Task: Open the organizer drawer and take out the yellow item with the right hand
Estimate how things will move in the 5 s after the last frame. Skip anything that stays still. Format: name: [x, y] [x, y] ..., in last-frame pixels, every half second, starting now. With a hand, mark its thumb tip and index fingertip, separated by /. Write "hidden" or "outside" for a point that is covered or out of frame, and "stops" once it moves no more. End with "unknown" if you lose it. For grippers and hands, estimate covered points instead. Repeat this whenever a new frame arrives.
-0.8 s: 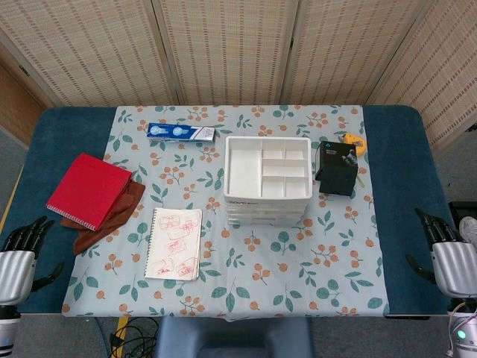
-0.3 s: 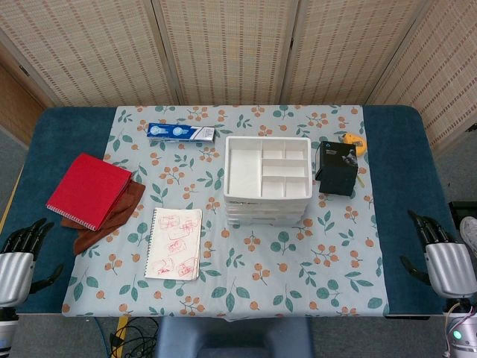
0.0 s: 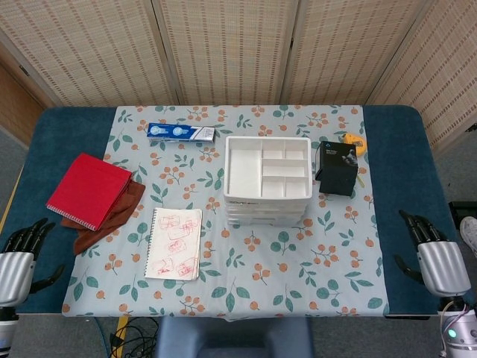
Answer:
clear plastic drawer: [267, 185] [267, 185] [267, 185] [267, 185] [267, 185] [265, 186] [265, 191] [265, 194] [265, 194] [265, 196] [266, 208]
right robot hand: [395, 256]/[399, 210] [336, 257]/[330, 221] [294, 254]/[281, 223] [274, 246]/[263, 215] [265, 240]/[255, 209] [262, 238]/[251, 209] [264, 243]/[250, 217] [273, 250]/[255, 222] [282, 245]/[265, 215] [289, 238]/[272, 211] [292, 249]/[273, 230]

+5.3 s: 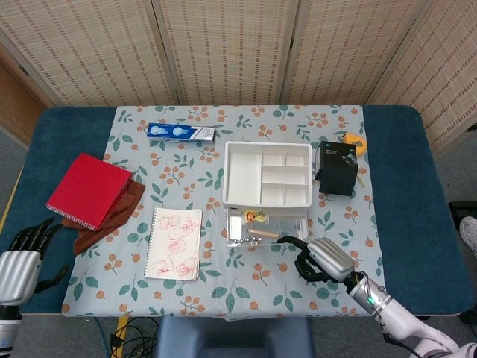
small yellow packet: [256, 216] [256, 225] [256, 225] [256, 225] [256, 225] [255, 226] [253, 228] [253, 227] [255, 225] [296, 220] [336, 229]
left robot hand: [68, 266]/[63, 225] [70, 265]/[64, 224] [69, 265]/[64, 224] [69, 267]/[63, 225] [69, 267]/[62, 225] [68, 266]/[61, 225] [66, 266]/[60, 225] [65, 266]/[59, 225] [64, 266]/[58, 225] [70, 264]/[65, 222] [78, 260]/[73, 220]
right robot hand: [296, 261]/[277, 241] [304, 270]/[285, 240] [298, 262]/[280, 227] [281, 244]/[265, 219] [270, 238]/[257, 220] [266, 237]/[253, 222] [263, 236]/[250, 222] [261, 232]/[250, 221] [260, 228]/[253, 220] [299, 224]/[295, 216] [337, 234]/[333, 223]

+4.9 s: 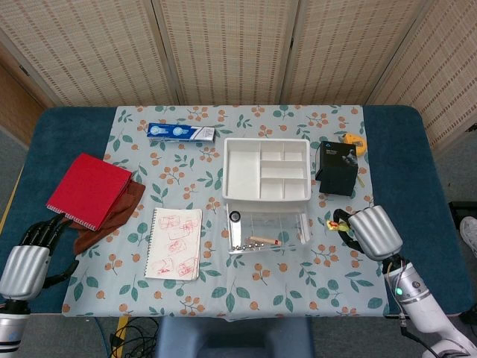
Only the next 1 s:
small yellow packet: [338, 226] [332, 239] [353, 236]
right robot hand: [339, 230]/[336, 222] [331, 248]/[320, 227] [351, 245]/[341, 214]

